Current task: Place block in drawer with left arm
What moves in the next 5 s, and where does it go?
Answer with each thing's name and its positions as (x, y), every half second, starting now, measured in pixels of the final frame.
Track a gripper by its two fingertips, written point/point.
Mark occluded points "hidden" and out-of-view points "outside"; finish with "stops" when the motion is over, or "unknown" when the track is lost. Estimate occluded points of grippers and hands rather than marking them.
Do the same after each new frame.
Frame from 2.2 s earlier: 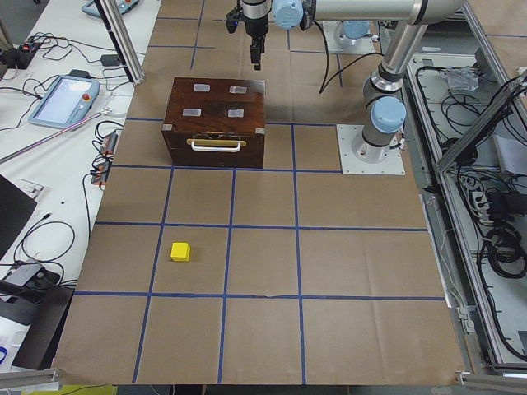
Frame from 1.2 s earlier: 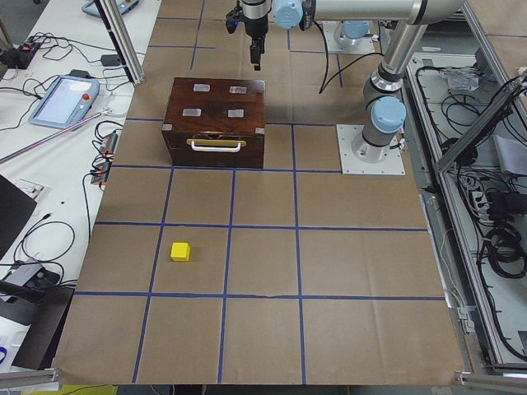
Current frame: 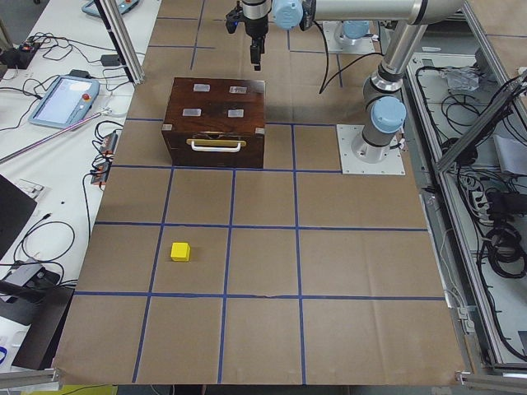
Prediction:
robot's left gripper: (258, 71)/(262, 56) (258, 71)/(262, 55) (257, 69)/(261, 54) (255, 74)/(258, 58) (243, 97)/(245, 78) (227, 131)/(230, 110) (222, 154)/(225, 130) (219, 165)/(220, 140) (212, 172)/(213, 147) (206, 169)/(208, 145) (207, 169)/(208, 144)

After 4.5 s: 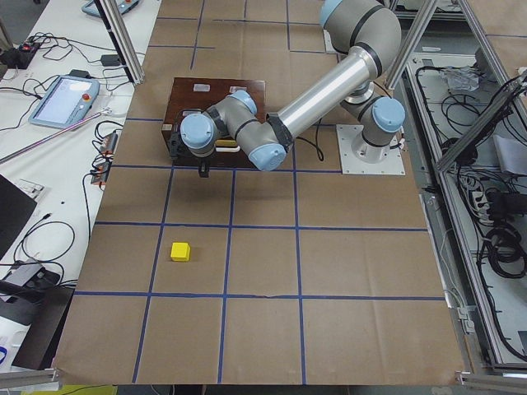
wooden drawer with white handle: (214, 140) (214, 140) (214, 140) (214, 140) (214, 140) (214, 144) (213, 148) (213, 152) (213, 156) (213, 159) (212, 161)
robot's left gripper: (206, 169)/(208, 144) (207, 169)/(208, 145) (209, 170)/(210, 146) (210, 171)/(211, 147) (210, 175)/(211, 151) (210, 181)/(212, 158) (209, 189)/(211, 165) (212, 198)/(213, 174) (215, 206)/(216, 181) (218, 211)/(218, 186) (217, 213)/(217, 189)

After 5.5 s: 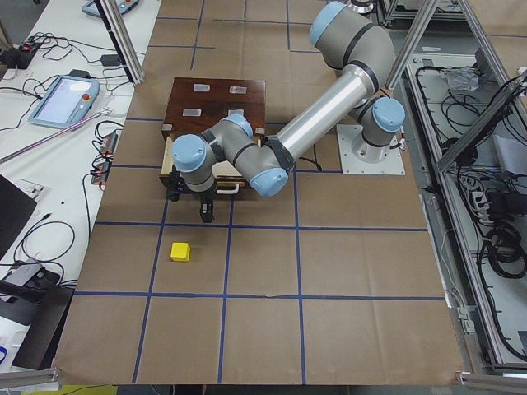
yellow block: (180, 252) (180, 252) (180, 252) (180, 252) (180, 252) (180, 252) (182, 242) (186, 222) (189, 202) (205, 173) (218, 154)
robot's left gripper: (210, 219)/(211, 194) (199, 232)/(201, 207) (185, 251)/(188, 226) (182, 257)/(185, 232) (179, 262)/(182, 238) (179, 265)/(182, 240) (181, 264)/(183, 243) (179, 257)/(181, 243) (184, 222)/(186, 208) (210, 177)/(211, 163) (221, 163)/(221, 151)

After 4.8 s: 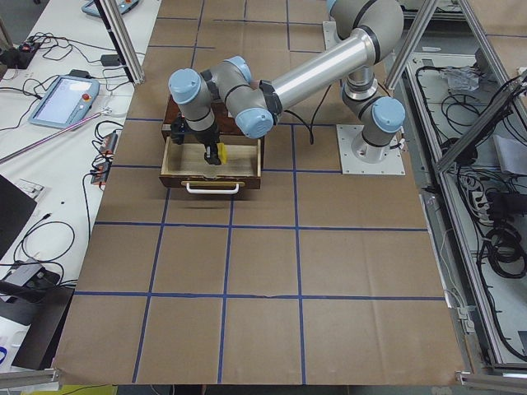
robot's left gripper: (218, 164)/(219, 151) (221, 165)/(221, 153) (220, 168)/(221, 156) (219, 171)/(220, 154) (215, 169)/(216, 149) (211, 143)/(213, 123) (220, 85)/(222, 68) (241, 69)/(243, 55) stops

